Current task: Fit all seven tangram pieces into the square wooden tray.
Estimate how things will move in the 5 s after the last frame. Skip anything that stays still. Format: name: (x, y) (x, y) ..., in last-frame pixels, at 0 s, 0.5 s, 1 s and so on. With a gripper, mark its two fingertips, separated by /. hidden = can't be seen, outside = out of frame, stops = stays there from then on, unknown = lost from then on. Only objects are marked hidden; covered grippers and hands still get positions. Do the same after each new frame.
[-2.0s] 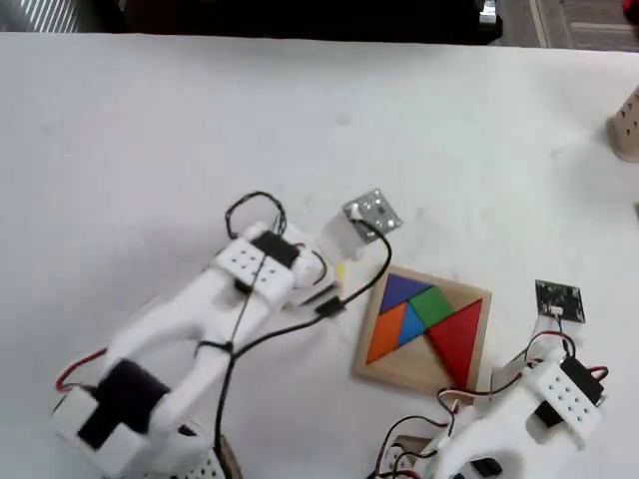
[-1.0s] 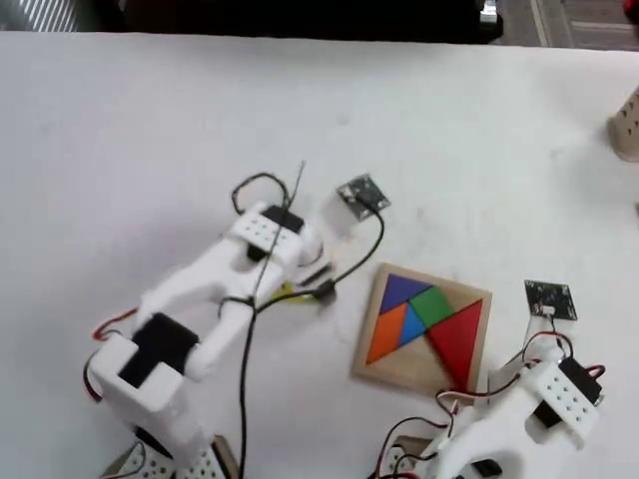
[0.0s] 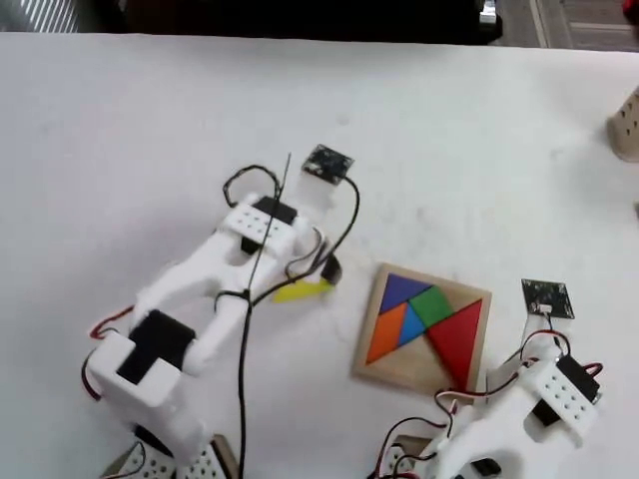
yellow triangle tangram piece: (300, 280) (300, 280) (300, 277) (302, 271) (308, 268) (303, 271) (302, 267) (301, 266) (301, 265) (301, 268) (301, 271)
left gripper: (289, 269)/(333, 280) (289, 275)/(333, 289) (289, 271)/(332, 286) (295, 270)/(319, 278) (301, 269)/(325, 284) (292, 269)/(349, 304) (291, 266)/(352, 300) (289, 262)/(350, 294) (287, 259)/(348, 289) (287, 263)/(344, 290) (288, 266)/(341, 292)

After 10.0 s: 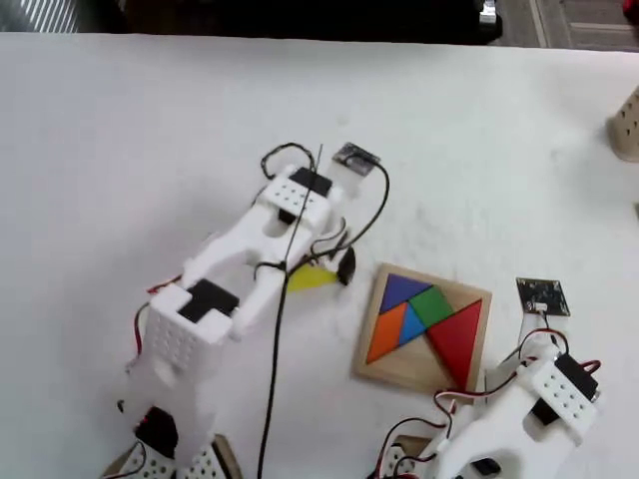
yellow triangle tangram piece: (310, 271) (310, 271) (308, 271) (312, 272) (318, 276) (319, 276) (319, 276) (319, 275) (326, 273) (332, 265) (334, 256)
left gripper: (301, 265)/(345, 284) (301, 265)/(346, 284) (298, 264)/(344, 282) (302, 264)/(346, 283) (308, 266)/(351, 288) (309, 269)/(354, 291) (309, 271)/(356, 293) (309, 274)/(358, 296) (318, 274)/(346, 288) (314, 272)/(328, 281) (266, 274)/(280, 281)
right gripper: (494, 382)/(508, 383) (494, 382)/(508, 383) (494, 382)/(508, 383) (494, 382)/(508, 383) (494, 382)/(508, 383) (494, 382)/(508, 383) (494, 382)/(508, 383) (494, 382)/(508, 383) (494, 382)/(508, 383) (497, 378)/(511, 378) (492, 349)/(506, 348)

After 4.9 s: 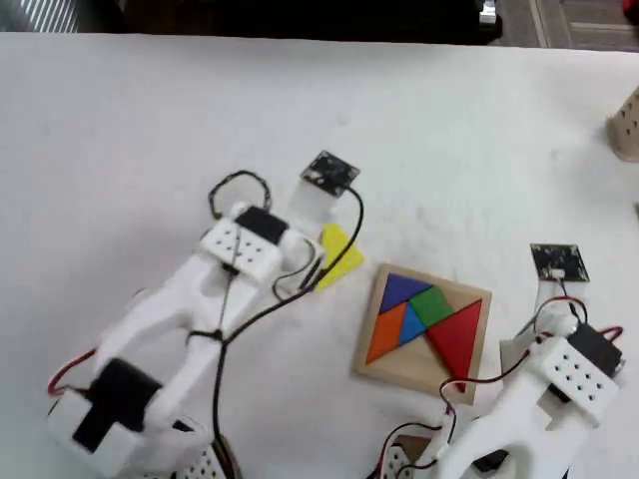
yellow triangle tangram piece: (334, 256) (334, 256) (334, 256) (334, 256) (334, 256) (333, 256) (312, 261) (309, 261) (308, 261) (306, 261) (302, 262)
left gripper: (286, 273)/(300, 281) (188, 276)/(203, 280) (168, 277)/(183, 279) (168, 277)/(183, 279) (168, 277)/(183, 279) (173, 279)/(187, 282) stops
right gripper: (507, 359)/(521, 359) (433, 306)/(447, 303) (368, 289)/(382, 286) (340, 269)/(354, 266) (327, 261)/(341, 259) (323, 260)/(337, 258) (307, 265)/(321, 262) (314, 253)/(328, 252) (304, 258)/(318, 257) (297, 259)/(311, 258) (293, 258)/(307, 257)

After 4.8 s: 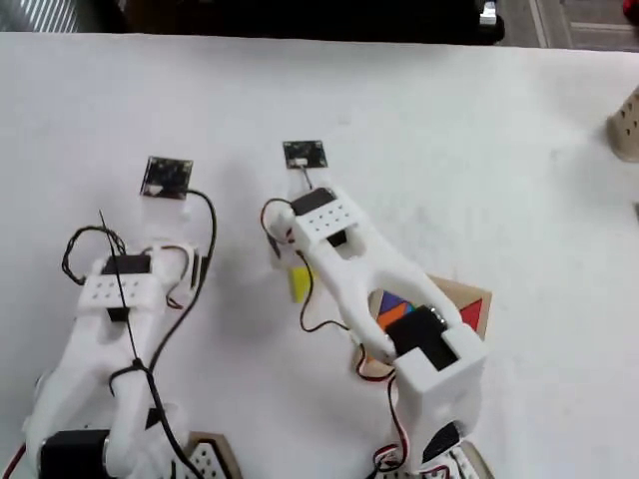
yellow triangle tangram piece: (304, 262) (301, 261) (298, 259) (295, 261) (293, 265) (292, 267) (292, 267) (291, 267) (288, 264) (283, 265) (270, 274)
right gripper: (294, 260)/(308, 259) (291, 255)/(307, 254) (289, 250)/(306, 248) (284, 253)/(304, 248) (279, 258)/(304, 251) (276, 263)/(303, 254) (272, 268)/(303, 257) (269, 272)/(302, 259) (263, 270)/(299, 256) (256, 272)/(292, 257) (244, 287)/(282, 264)

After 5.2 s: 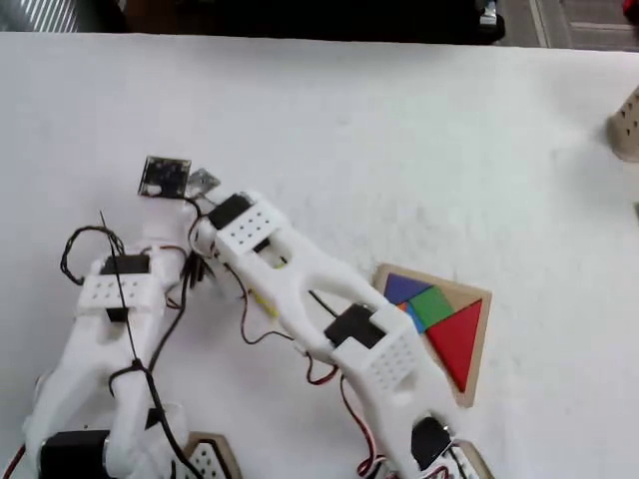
yellow triangle tangram piece: (265, 279) (267, 279) (268, 278) (268, 278) (268, 278) (273, 279) (287, 284) (330, 305) (370, 335) (410, 364) (423, 346)
right gripper: (239, 293)/(278, 267) (239, 294)/(279, 268) (243, 291)/(282, 267) (244, 291)/(283, 266) (243, 292)/(283, 266) (251, 291)/(285, 269) (267, 293)/(297, 275) (314, 317)/(341, 300) (364, 347)/(389, 331) (414, 378)/(438, 362) (425, 362)/(448, 344)

